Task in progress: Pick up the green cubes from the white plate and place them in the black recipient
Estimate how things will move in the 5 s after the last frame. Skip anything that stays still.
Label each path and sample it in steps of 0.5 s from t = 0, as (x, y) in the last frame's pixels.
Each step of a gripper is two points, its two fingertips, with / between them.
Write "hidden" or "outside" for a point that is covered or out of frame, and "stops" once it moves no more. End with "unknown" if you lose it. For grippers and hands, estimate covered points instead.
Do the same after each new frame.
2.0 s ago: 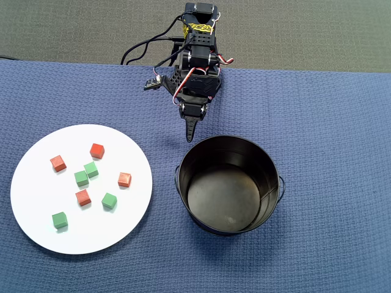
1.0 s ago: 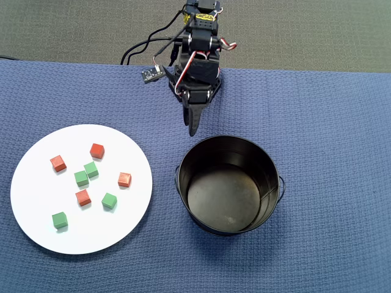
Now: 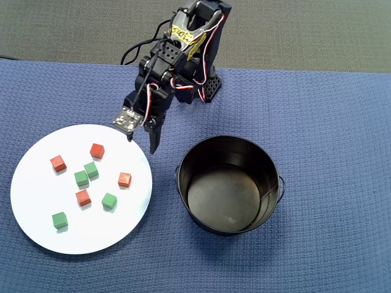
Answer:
green cube: (91, 170) (91, 170) (91, 170) (91, 170) (91, 170) (91, 170) (91, 170) (91, 169) (98, 153) (148, 144) (206, 167)
gripper: (130, 146)/(143, 153) (120, 142)/(128, 154) (99, 151)/(106, 165) (92, 157)/(101, 170) (89, 162)/(97, 176) (85, 167)/(91, 179) (86, 169)/(91, 177) (85, 169)/(86, 171) (89, 158)/(89, 160) (144, 139)/(144, 141) (207, 155)/(211, 164)

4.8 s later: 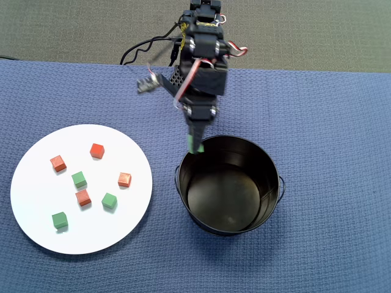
green cube: (195, 145) (222, 200) stops
green cube: (109, 201) (109, 201) (109, 201) (109, 201) (109, 201) (109, 201) (109, 201) (109, 200) (107, 200) (105, 195) (118, 179)
gripper: (193, 145)/(193, 147) (203, 155)/(207, 166) (96, 158)/(96, 158) (91, 173)/(93, 192) (93, 182)/(112, 195) (90, 188)/(113, 199) (97, 200)/(120, 209) (100, 202)/(123, 211) (98, 204)/(114, 210) (98, 204)/(100, 205) (103, 184)/(105, 186)

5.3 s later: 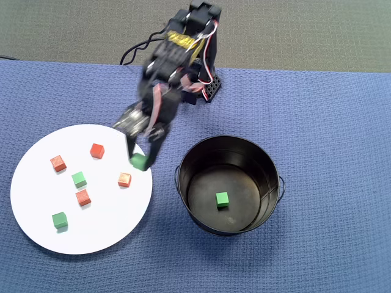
green cube: (222, 200) (222, 200) (211, 217) stops
green cube: (139, 162) (211, 160) (232, 178) (230, 180) stops
gripper: (132, 167)/(135, 168) (210, 167)/(213, 167) (216, 171)/(243, 173) (130, 190)/(154, 201) (98, 168)/(104, 187) (92, 171)/(93, 181) (85, 167)/(86, 176) (86, 171)/(88, 181) (83, 175)/(85, 185) (78, 180)/(82, 189) (77, 180)/(78, 182)

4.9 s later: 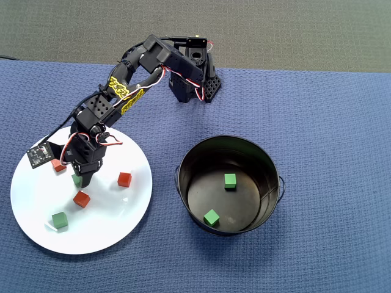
green cube: (79, 180) (77, 173) (149, 170) (221, 167) (232, 198) (230, 203) stops
gripper: (77, 180)/(78, 183) (75, 174)/(76, 175) (116, 166)/(117, 167) (219, 170)/(224, 171) (171, 177)/(188, 186) (85, 184)/(85, 200) (77, 197)/(79, 212) (69, 205)/(73, 219) (55, 212)/(66, 224) (49, 216)/(59, 227) (52, 208)/(58, 220)

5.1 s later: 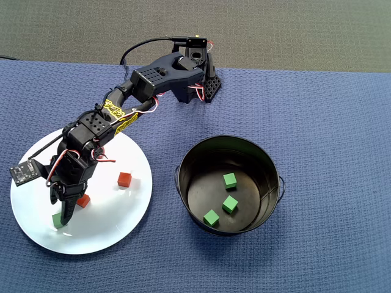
green cube: (60, 220) (60, 220) (60, 220) (60, 220) (60, 221) (59, 220) (58, 218) (57, 212) (86, 192) (161, 165) (213, 157)
gripper: (52, 208)/(58, 220) (53, 211)/(60, 223) (54, 214)/(62, 225) (56, 219)/(64, 230) (56, 220)/(63, 229) (56, 221)/(59, 225) (56, 220)/(58, 222) (50, 215)/(52, 217) (68, 195)/(70, 197) (155, 170)/(157, 171) (217, 157)/(219, 157)

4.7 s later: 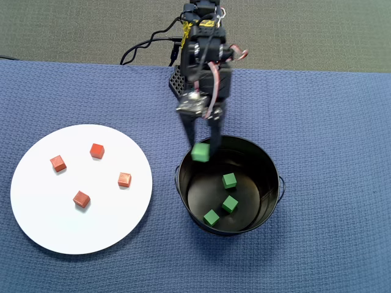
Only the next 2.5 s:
green cube: (230, 181) (230, 181) (237, 172) stops
green cube: (200, 153) (222, 159) (205, 207) stops
gripper: (196, 156)/(199, 156) (219, 163)/(222, 163) (211, 157)/(222, 159) (202, 126)/(205, 129) (189, 129)/(188, 134) (189, 135)/(188, 139)

